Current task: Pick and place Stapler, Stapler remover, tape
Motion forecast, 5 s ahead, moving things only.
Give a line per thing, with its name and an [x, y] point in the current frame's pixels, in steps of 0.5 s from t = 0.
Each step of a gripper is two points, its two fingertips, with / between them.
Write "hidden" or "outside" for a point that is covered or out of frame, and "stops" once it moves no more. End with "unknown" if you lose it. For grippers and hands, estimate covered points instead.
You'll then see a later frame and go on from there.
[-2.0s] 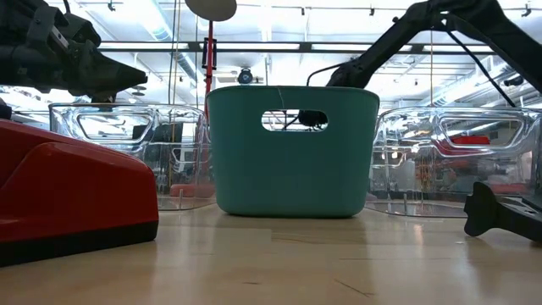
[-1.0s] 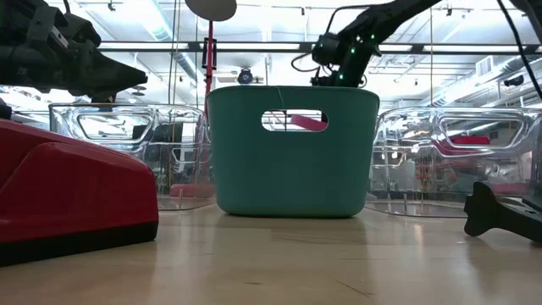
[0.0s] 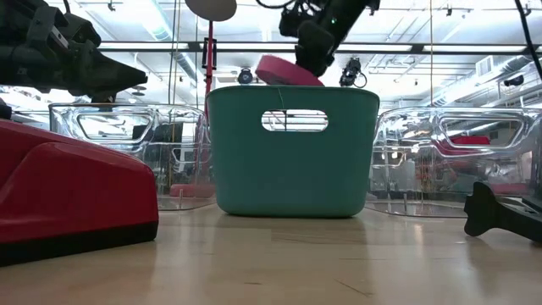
pink tape roll: [290, 75] [292, 99] [292, 126] [288, 133] [286, 133] hidden hidden hidden hidden hidden hidden
robot's right gripper: [289, 91]/[289, 93] [284, 107]/[284, 108] [296, 144]/[297, 143] [286, 138]/[287, 136] [287, 139]/[290, 136] [291, 142]/[294, 138] [295, 105]/[301, 104] [315, 110]/[322, 108] [354, 132]/[355, 129] [363, 135]/[362, 131] [370, 116]/[367, 112]

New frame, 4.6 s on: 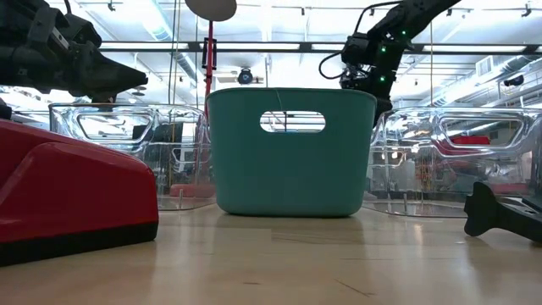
robot's right gripper: [364, 136]/[362, 131] [374, 106]/[372, 103] [412, 76]/[394, 83] [470, 78]/[429, 86] outside/[517, 61] outside outside outside outside outside outside

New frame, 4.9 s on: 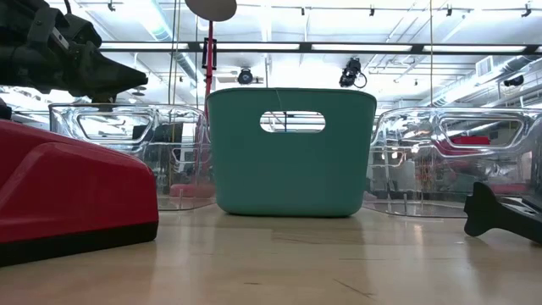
pink and white stapler: hidden hidden [527, 10] [486, 49] [444, 88] [403, 127] [404, 163] [392, 175] [377, 181] [371, 183] [371, 183]
green plastic basket: [290, 152] [290, 152] [290, 152] [290, 152] [290, 152] [290, 152] [290, 152] [284, 152] [276, 152] stops
clear plastic bin: [455, 162] [455, 162] [455, 162] [455, 162] [455, 162] [455, 162] [455, 162] [446, 162] [436, 162] stops
clear plastic bin: [132, 157] [132, 157] [132, 157] [132, 157] [132, 157] [132, 157] [132, 157] [126, 156] [118, 156] stops
robot's right gripper: outside outside outside [441, 25]/[421, 16] [406, 72]/[389, 66] [402, 126]/[385, 121] [404, 161]/[387, 157] [392, 170]/[368, 163] [373, 164]/[341, 152] [369, 125]/[340, 111] [385, 63]/[359, 61]

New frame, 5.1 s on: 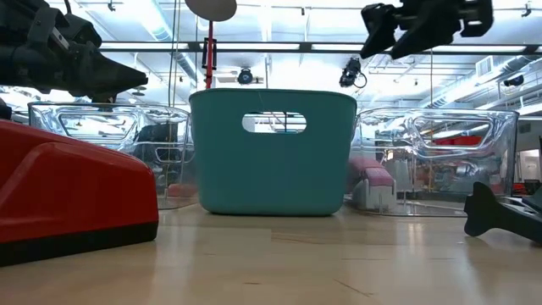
robot's right gripper: [391, 59]/[364, 58] [459, 35]/[410, 39] outside outside outside outside outside outside outside outside outside

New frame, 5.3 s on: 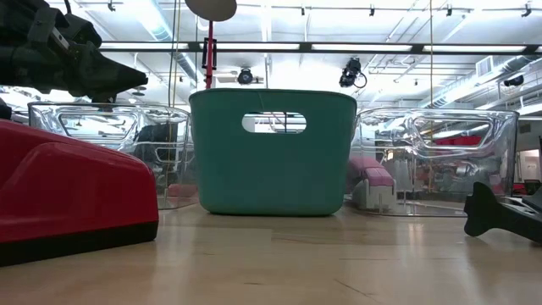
robot's left gripper: [146, 80]/[145, 78] [146, 80]/[145, 78] [147, 70]/[146, 68] [145, 31]/[144, 28] [161, 24]/[159, 1] [205, 16]/outside [242, 19]/outside [267, 16]/outside [270, 17]/outside [274, 21]/[279, 5] [275, 16]/[277, 9]

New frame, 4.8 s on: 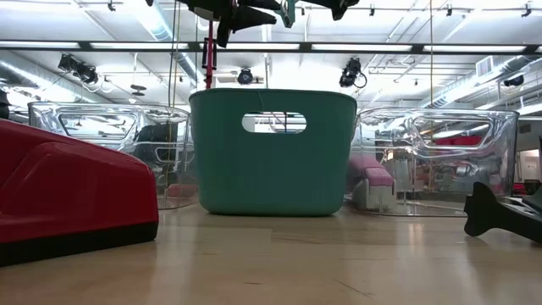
teal staple remover: [287, 10] [288, 11] [289, 16] [277, 22] [242, 48] [196, 89] [155, 141] [161, 168] [165, 190] stops
robot's left gripper: [275, 18]/[278, 7] [276, 14]/[277, 11] [276, 12]/[276, 12] [269, 18]/[269, 18] [234, 27]/[235, 27] [192, 81]/[192, 81] [160, 124]/[160, 124] [157, 131]/[158, 130] [157, 131]/[159, 127] [157, 68]/[155, 53] [87, 38]/[70, 11]

